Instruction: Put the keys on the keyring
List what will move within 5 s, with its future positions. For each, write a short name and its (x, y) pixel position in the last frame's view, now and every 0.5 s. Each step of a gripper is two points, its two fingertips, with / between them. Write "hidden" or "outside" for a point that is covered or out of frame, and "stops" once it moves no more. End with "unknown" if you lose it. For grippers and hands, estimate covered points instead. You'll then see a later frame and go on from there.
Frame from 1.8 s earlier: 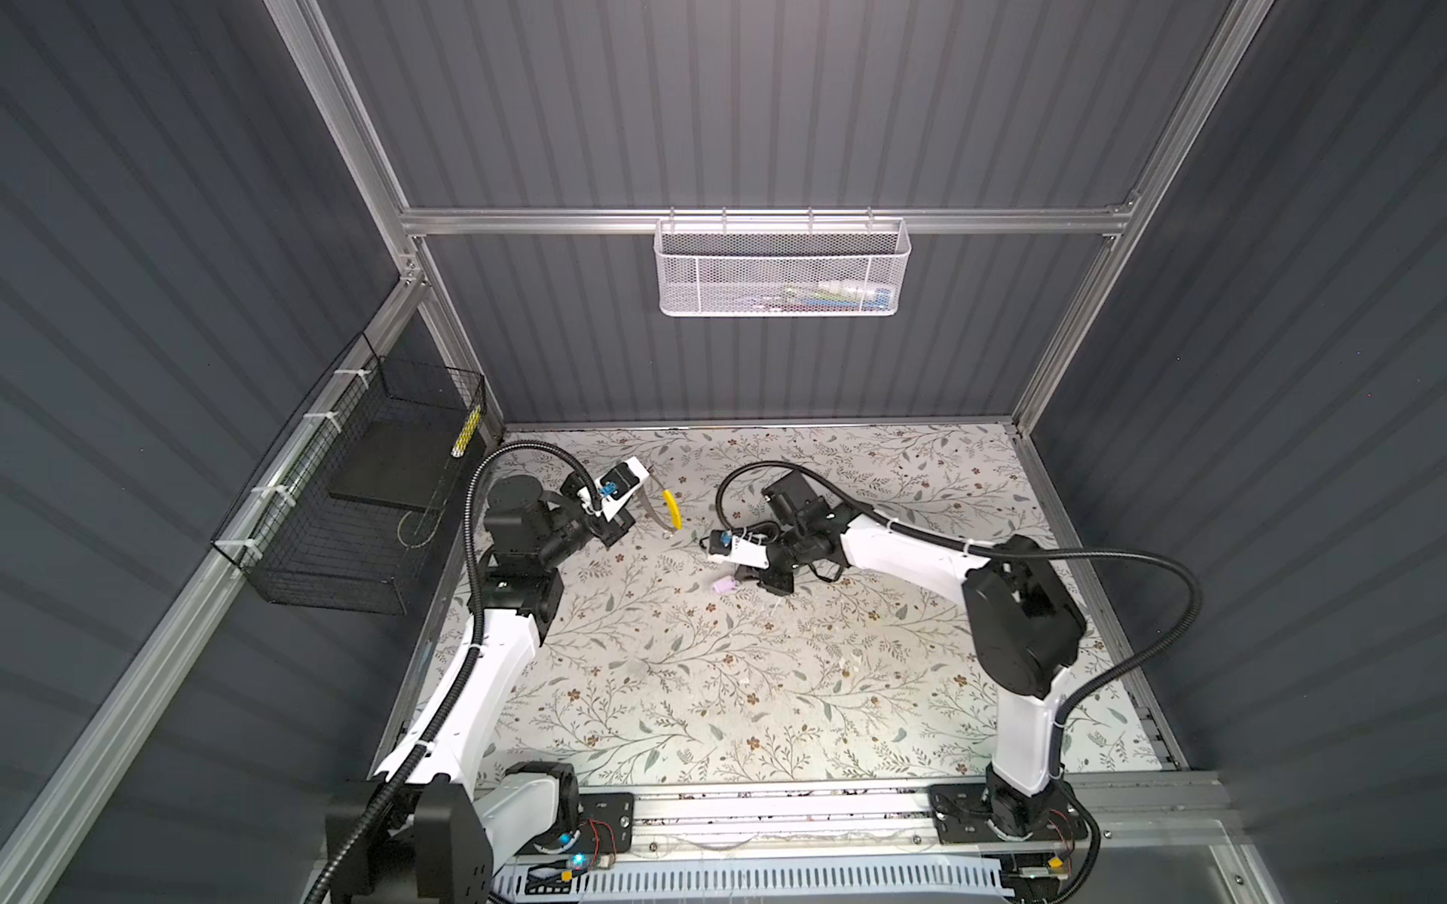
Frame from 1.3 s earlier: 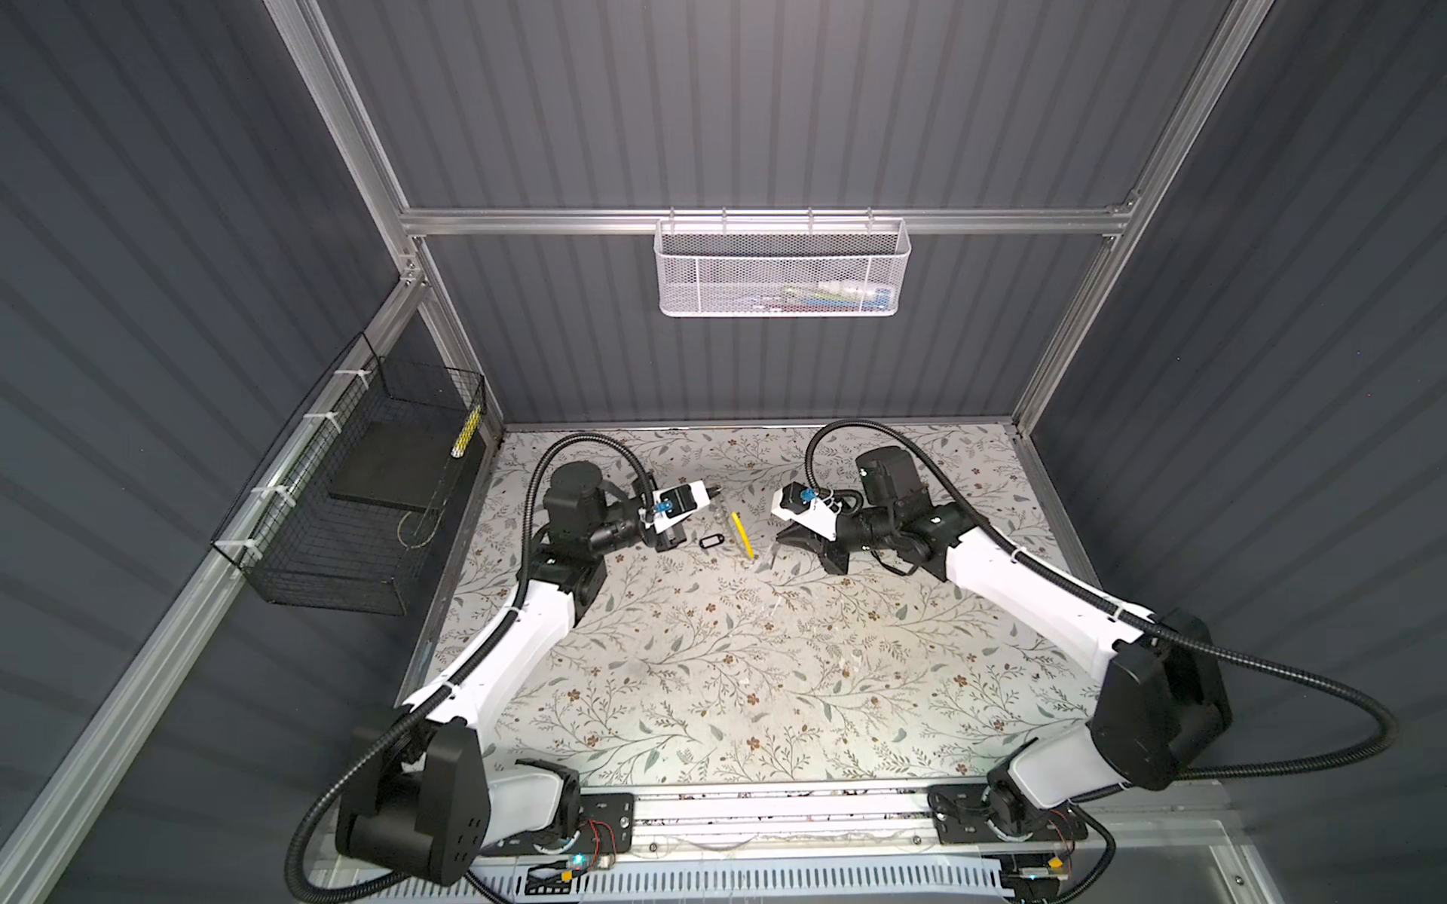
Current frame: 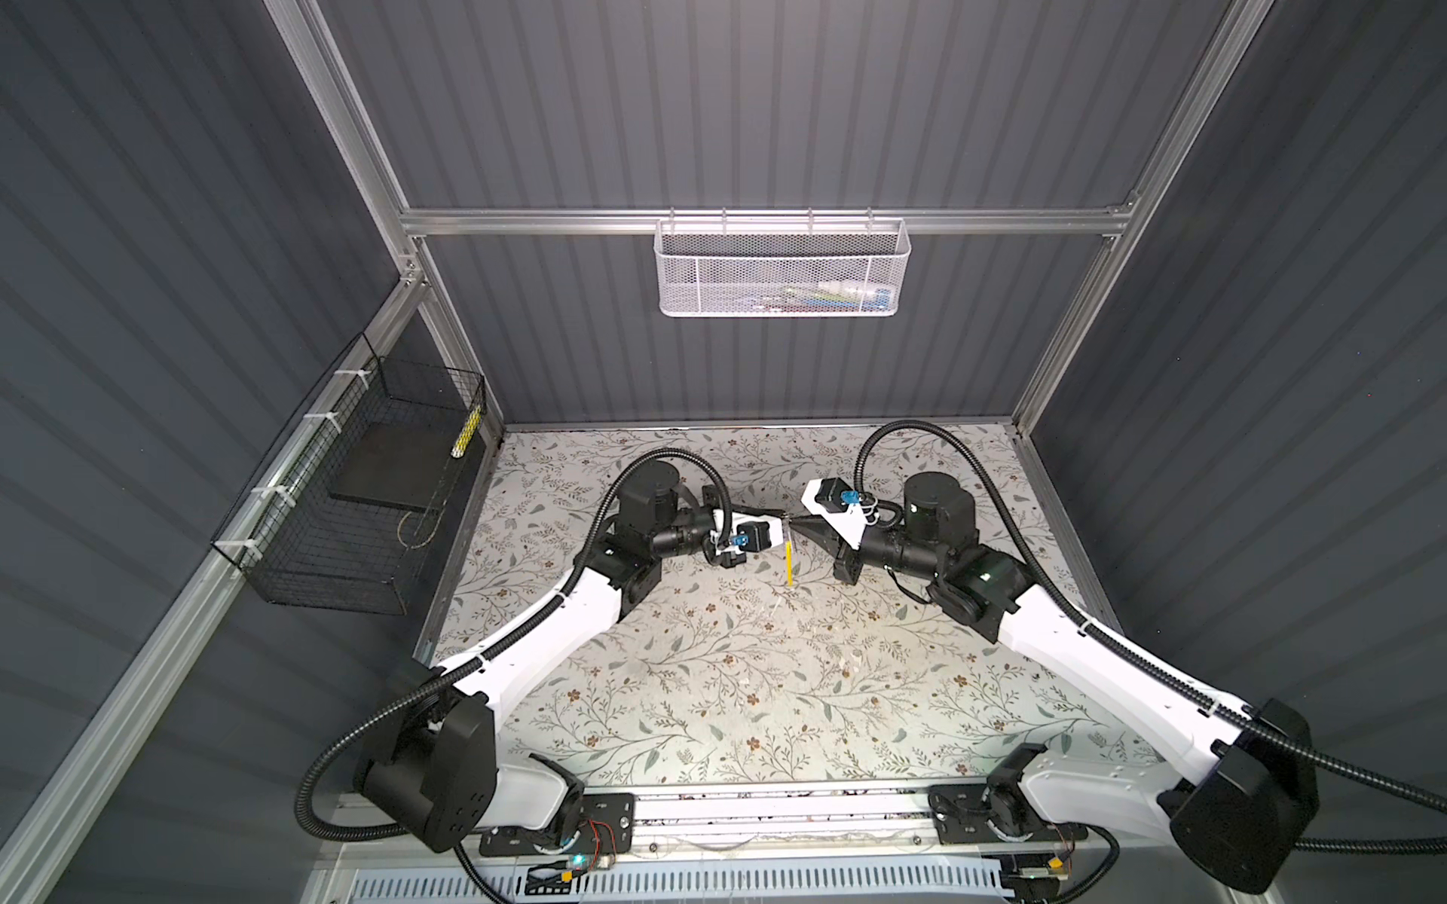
robot's right gripper: (792, 523)/(792, 523) (802, 520)/(802, 520) (801, 513)/(801, 513) (801, 512)/(801, 511) (802, 512)/(802, 512) (803, 515)/(803, 515) (804, 518)/(804, 517) (813, 517)/(813, 517) (812, 518)/(812, 518) (814, 514)/(816, 510) (829, 506)/(837, 490)

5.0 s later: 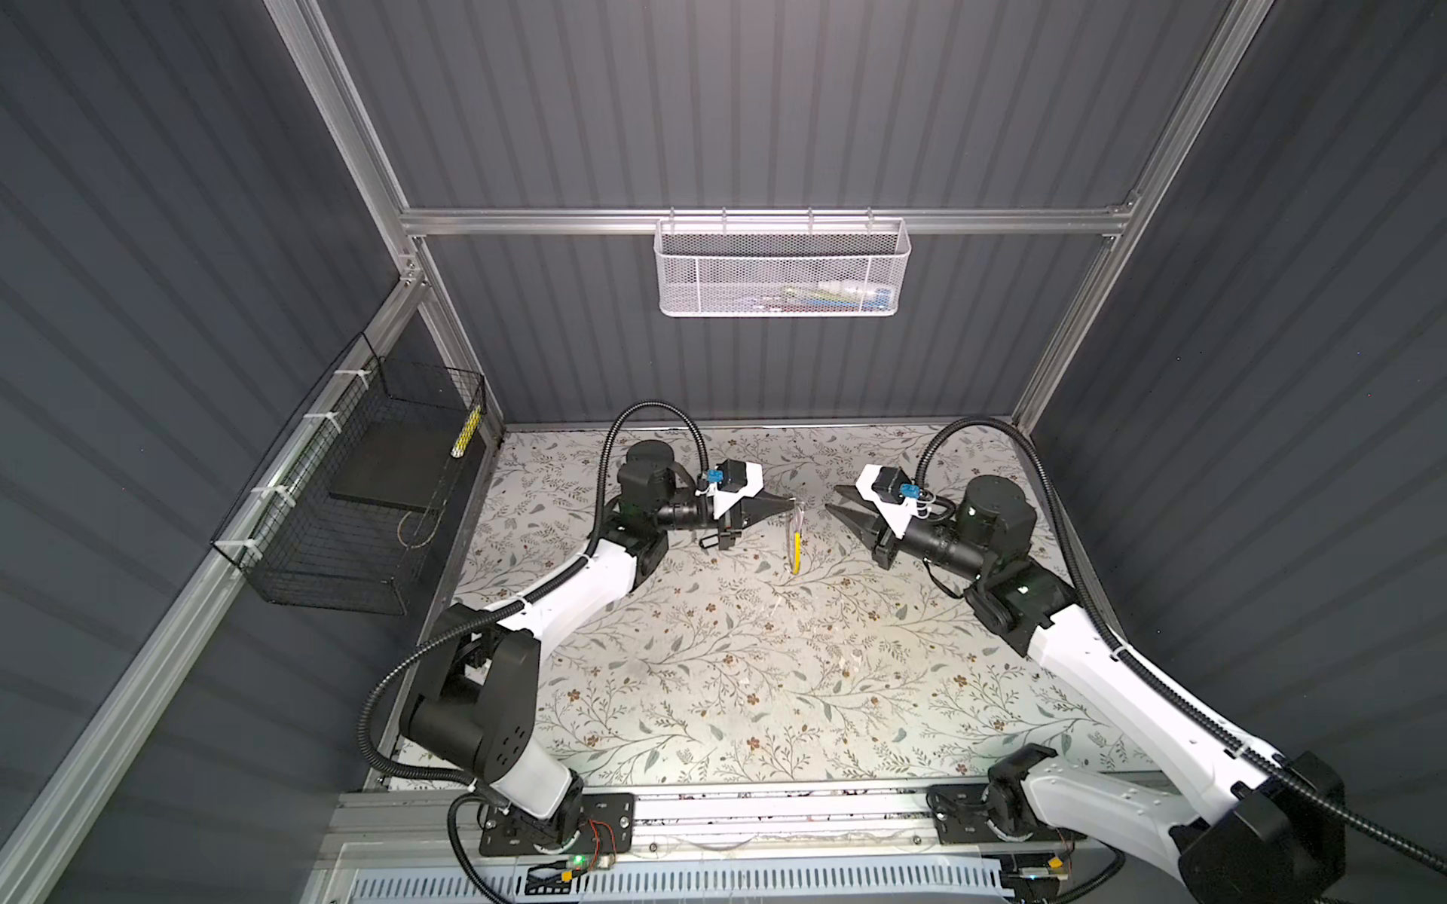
robot's right gripper: (827, 504)/(836, 488) (807, 510)/(812, 496) (803, 508)/(806, 499) (801, 507)/(804, 497) (801, 501)/(802, 499) (805, 505)/(805, 505) (817, 509)/(817, 508) (815, 519)/(815, 518) (814, 519)/(814, 518) (817, 515)/(822, 504) (824, 509)/(831, 499)

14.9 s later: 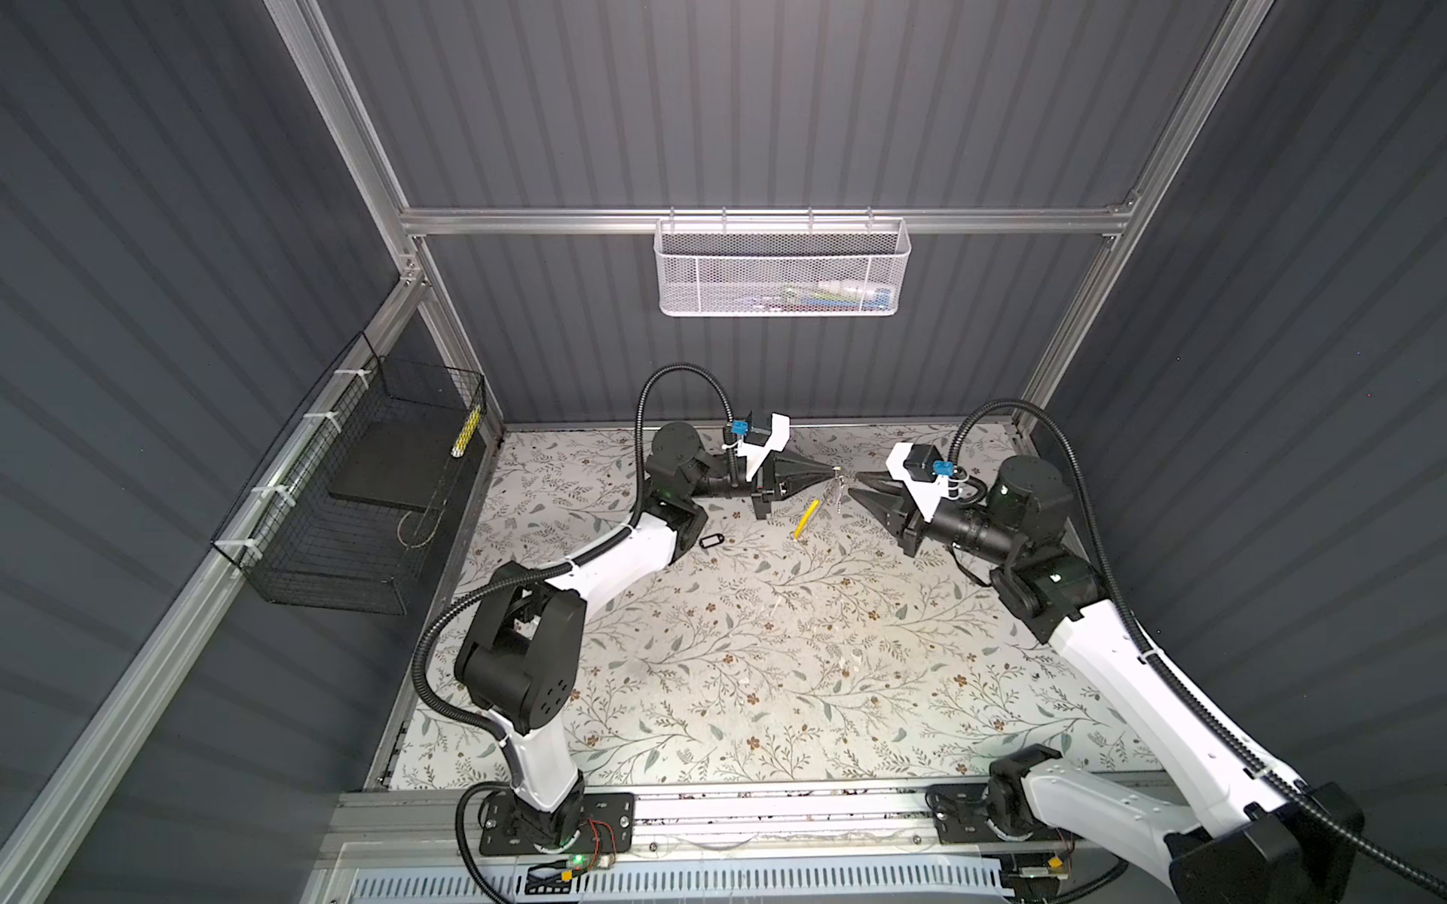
large metal keyring with yellow sleeve: (814, 511) (825, 522) (823, 522) (823, 520) (827, 530) (830, 538) (832, 537) (832, 530) (820, 511) (834, 513) (845, 515)
robot's left gripper: (833, 471)/(833, 471) (834, 478)/(834, 478) (834, 480)/(834, 480) (838, 454)/(840, 472) (842, 483)/(841, 500) (841, 491)/(840, 502) (841, 498)/(841, 498) (837, 498)/(837, 498) (830, 477)/(830, 477) (833, 468)/(833, 468) (835, 463)/(835, 463)

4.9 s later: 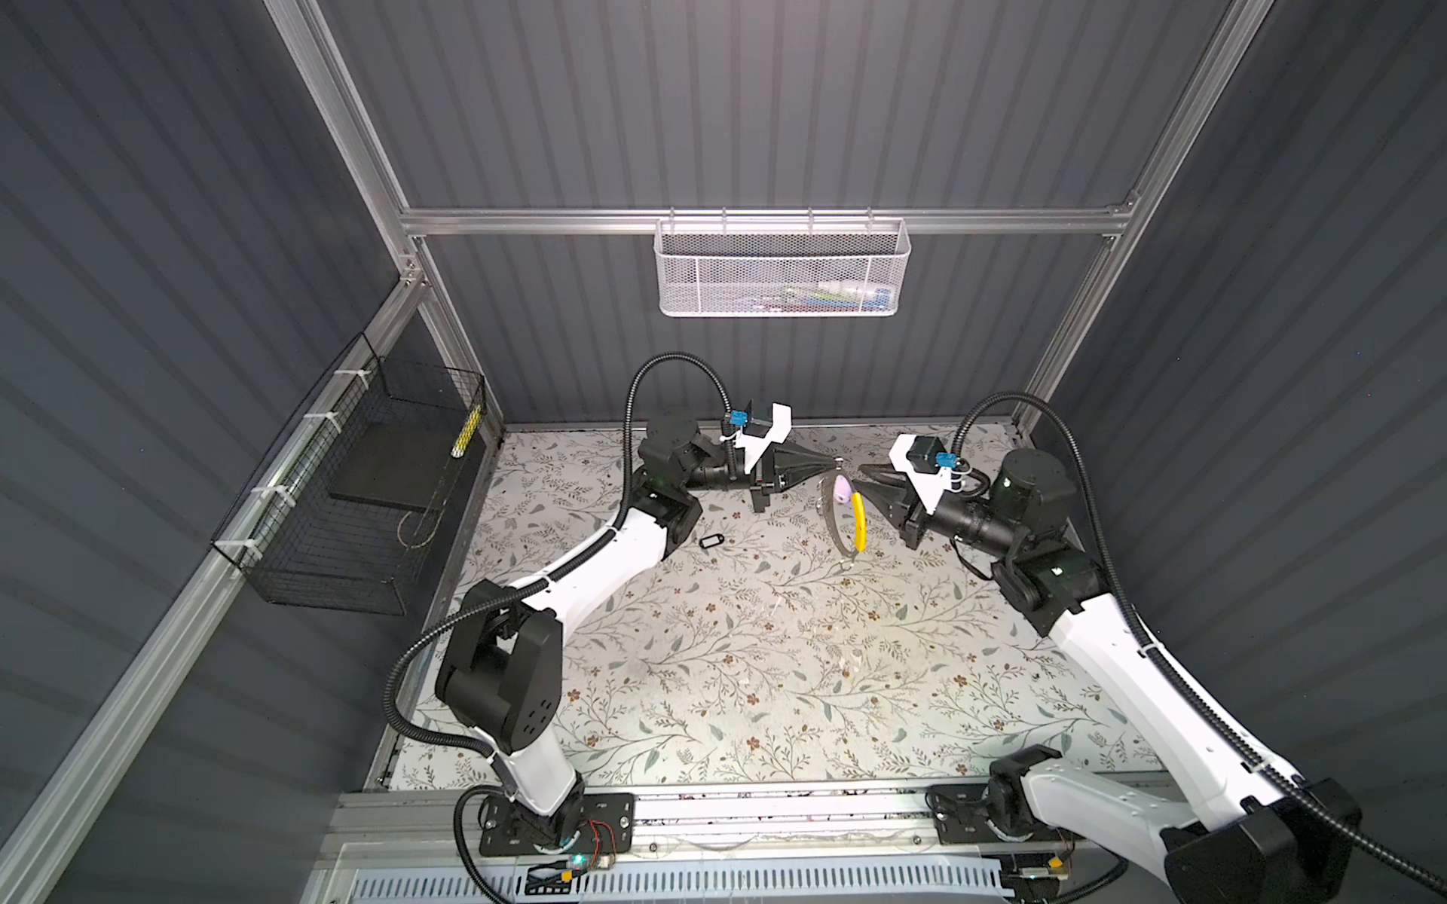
large metal keyring with yellow sleeve: (846, 515) (842, 514) (839, 514) (836, 514) (832, 518) (827, 522) (836, 527) (827, 536) (760, 575) (772, 596) (785, 609)
key with pink tag: (841, 488) (840, 488) (839, 488) (839, 489) (841, 491) (842, 494) (845, 500) (835, 514) (782, 556) (813, 595) (841, 619)
robot's left gripper: (835, 462)/(835, 462) (835, 471)/(835, 471) (837, 467)/(837, 467) (839, 470)/(839, 470) (840, 470)/(840, 470) (837, 478)/(837, 478) (833, 488)/(833, 488) (801, 484)/(805, 503) (734, 461)/(747, 479) (725, 462)/(741, 480) (733, 479)/(748, 495)
robot's right gripper: (854, 481)/(861, 468) (852, 477)/(861, 463) (842, 499)/(853, 480) (832, 499)/(842, 481) (832, 493)/(836, 484) (844, 500)/(845, 498) (854, 502)/(854, 501) (839, 515)/(839, 514) (779, 546)/(779, 545) (815, 608)/(815, 607) (854, 633)/(854, 631)

